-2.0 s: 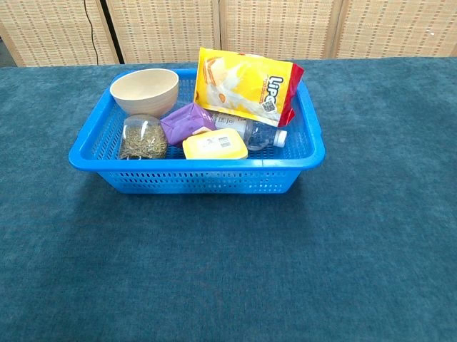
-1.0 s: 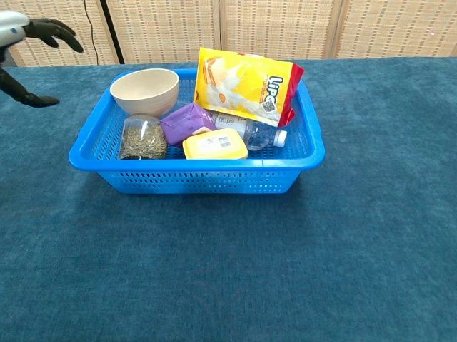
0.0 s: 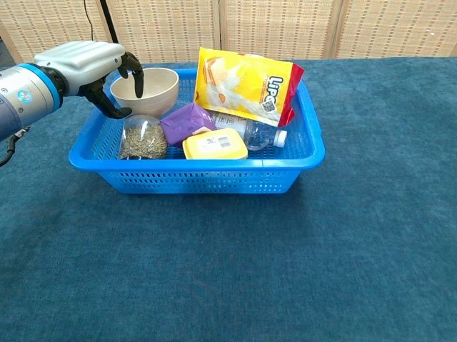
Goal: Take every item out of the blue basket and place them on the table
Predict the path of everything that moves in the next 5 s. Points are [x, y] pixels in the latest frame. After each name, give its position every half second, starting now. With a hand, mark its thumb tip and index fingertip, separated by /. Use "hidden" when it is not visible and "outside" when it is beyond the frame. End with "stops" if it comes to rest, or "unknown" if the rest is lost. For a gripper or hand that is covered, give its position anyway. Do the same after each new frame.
beige bowl: [145, 92] [151, 83] [121, 56] [41, 41] [26, 118] [36, 116] stops
yellow snack bag: [247, 87] [247, 87] [247, 87] [247, 87] [247, 87] [247, 87] [247, 87] [247, 87] [248, 85] [230, 66] [126, 13]
left robot hand: [130, 111]/[139, 96] [133, 104]/[138, 93] [101, 70]/[105, 56] [23, 55]/[26, 38] [29, 126]/[36, 65] [49, 87]/[64, 6] [133, 105]/[153, 33] [193, 90]/[216, 22] [223, 88]/[246, 37] [232, 76]/[246, 47] outside

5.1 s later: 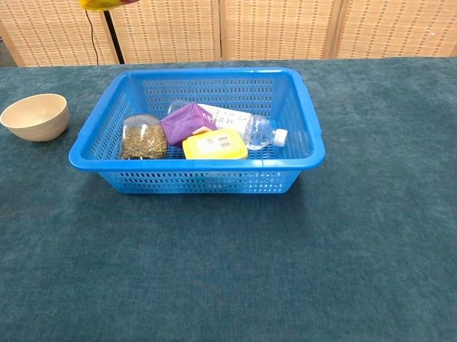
yellow snack bag: [106, 2] [20, 12] [27, 36] [70, 81] stops
purple drink carton: [188, 125] [188, 125] [188, 125] [188, 125] [188, 125] [188, 125] [188, 125] [188, 125] [185, 120] [192, 95] [272, 7]
right robot hand: outside outside outside outside outside [332, 110]/[268, 21] [240, 119]/[192, 44] [206, 139]/[167, 74] [191, 130]/[169, 90] [194, 106]/[182, 76] [275, 11]/[261, 0]

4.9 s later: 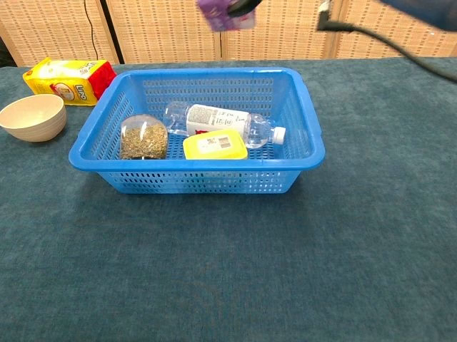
purple drink carton: [226, 9] [377, 40] [393, 109] [389, 131] stops
green tub with yellow lid: [216, 155] [216, 155] [216, 155] [216, 155] [216, 155] [216, 155] [208, 149] [230, 82] [351, 39] [388, 120] [378, 170]
right robot hand: [229, 13]/[214, 0] [382, 45]/[366, 28] [378, 95]/[349, 46] [316, 104]/[266, 34] [254, 149]/[199, 90] [243, 164]/[184, 119] [229, 163]/[183, 125] [241, 101]/[208, 51] [360, 56]/[331, 15] [401, 139]/[361, 90] [353, 81]/[310, 1]

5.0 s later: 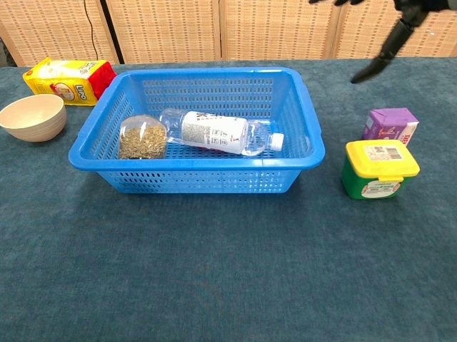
clear plastic bottle: [219, 133] [219, 133] [219, 133] [219, 133] [217, 122] [240, 60] [356, 25] [391, 85] [387, 100] stops
left robot hand: outside outside outside outside outside outside outside outside outside [35, 125]/[89, 41] [113, 150]/[160, 82]
right robot hand: [353, 81]/[310, 1] [238, 103]/[204, 32] [225, 151]/[190, 89] [239, 159]/[209, 105] [243, 152]/[220, 106] [254, 91]/[239, 45] [360, 44]/[341, 19] [426, 108]/[408, 66] [449, 99]/[413, 20] outside outside

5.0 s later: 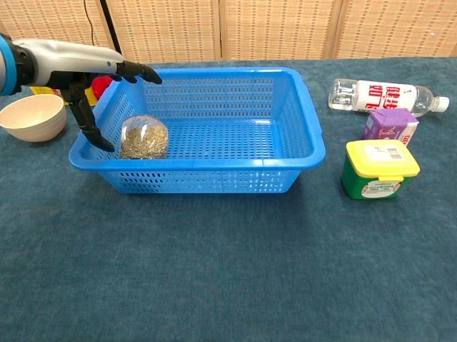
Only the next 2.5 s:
clear jar of dried herbs: [144, 140] [147, 141] [162, 139] [150, 124] [77, 94] [23, 123]
left robot hand: [113, 150]/[160, 82] [136, 157]/[173, 100] [146, 158]/[173, 116] [136, 144]/[160, 98] [60, 128]/[90, 61] outside

